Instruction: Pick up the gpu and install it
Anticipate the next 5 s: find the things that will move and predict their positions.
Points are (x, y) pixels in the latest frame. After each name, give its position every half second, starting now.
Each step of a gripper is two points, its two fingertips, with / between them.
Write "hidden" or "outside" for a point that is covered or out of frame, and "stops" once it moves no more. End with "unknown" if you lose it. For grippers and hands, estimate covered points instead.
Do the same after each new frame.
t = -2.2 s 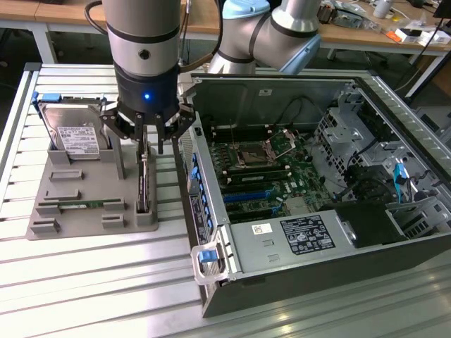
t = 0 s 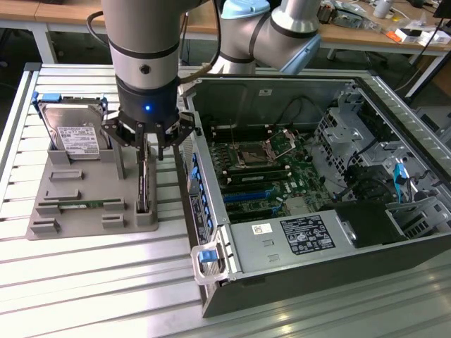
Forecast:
gripper: (160, 158)/(144, 158) (160, 160)/(144, 160) (160, 161)/(145, 161) (160, 162)/(145, 162) (160, 163)/(145, 163) (160, 164)/(145, 165) (160, 166)/(145, 166) stops

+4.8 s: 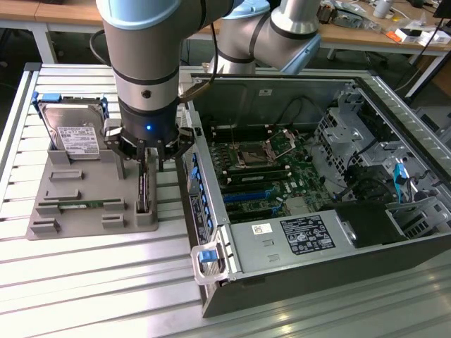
gripper: (161, 170)/(145, 170) (159, 167)/(144, 168) (150, 170)/(134, 170) (150, 178)/(134, 178) (150, 178)/(134, 179) (149, 173)/(134, 174) (150, 171)/(135, 172) (151, 170)/(135, 171) (150, 170)/(137, 171) stops

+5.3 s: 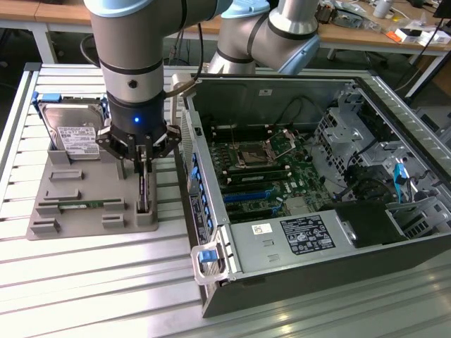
graphics card: (144, 178) (144, 178) (144, 176) (144, 174) (144, 173) (144, 172) (144, 170) (143, 168) (143, 166) (143, 164) (143, 161)
gripper: (148, 171)/(139, 171) (149, 170)/(139, 171) (149, 168)/(139, 169) (148, 165)/(139, 165) (148, 164)/(139, 164) (148, 163)/(139, 163) (148, 162)/(139, 162) (148, 160)/(138, 161) (148, 157)/(138, 157) (148, 151)/(138, 152) (148, 150)/(138, 151)

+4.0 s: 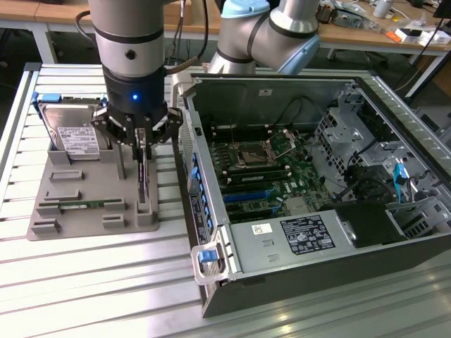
graphics card: (143, 166) (143, 164) (143, 161) (143, 158) (142, 156) (142, 150) (142, 145) (141, 139) (141, 134) (140, 129) (140, 124)
gripper: (148, 157)/(138, 157) (148, 151)/(138, 152) (148, 150)/(138, 151) (148, 149)/(137, 149) (147, 145)/(137, 146) (147, 140)/(137, 140) (147, 132)/(136, 133) (146, 127)/(136, 127) (146, 121)/(135, 122) (146, 116)/(135, 116) (146, 112)/(134, 112)

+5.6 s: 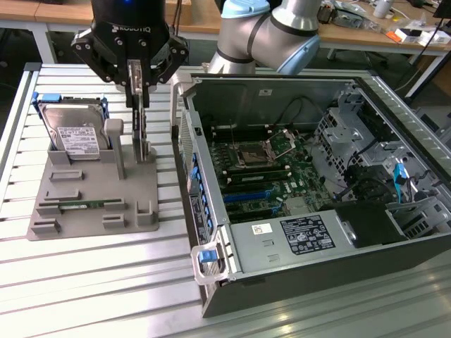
graphics card: (140, 118) (139, 112) (139, 107) (138, 99) (139, 95) (142, 92) (149, 92) (156, 92) (164, 92) (171, 92) (178, 93)
gripper: (145, 104)/(134, 104) (145, 99)/(133, 99) (145, 92)/(132, 92) (144, 84)/(132, 84) (144, 78)/(131, 78) (149, 77)/(136, 77) (157, 77)/(144, 77) (163, 78)/(151, 77) (170, 78)/(157, 77) (176, 78)/(164, 77) (184, 78)/(172, 77)

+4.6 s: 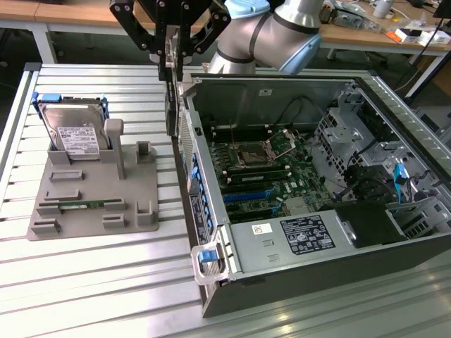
graphics card: (173, 92) (180, 93) (187, 93) (194, 93) (201, 94) (209, 94) (217, 94) (225, 94) (236, 94) (247, 94) (257, 94)
gripper: (178, 78)/(165, 77) (186, 78)/(174, 77) (192, 78)/(181, 77) (200, 78)/(189, 77) (206, 78)/(195, 77) (212, 78)/(201, 77) (222, 78)/(210, 77) (233, 78)/(222, 78) (243, 78)/(233, 78) (254, 78)/(243, 78) (265, 78)/(255, 77)

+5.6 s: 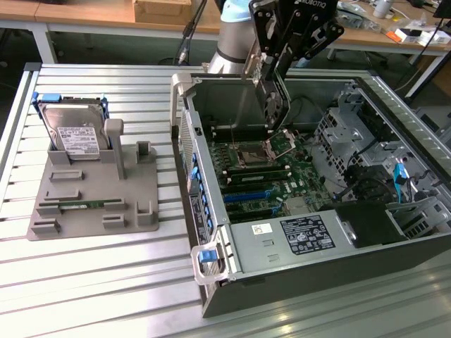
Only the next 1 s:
graphics card: (271, 94) (285, 95) (299, 96)
gripper: (278, 79)/(269, 77) (291, 79)/(281, 77) (305, 79)/(296, 77)

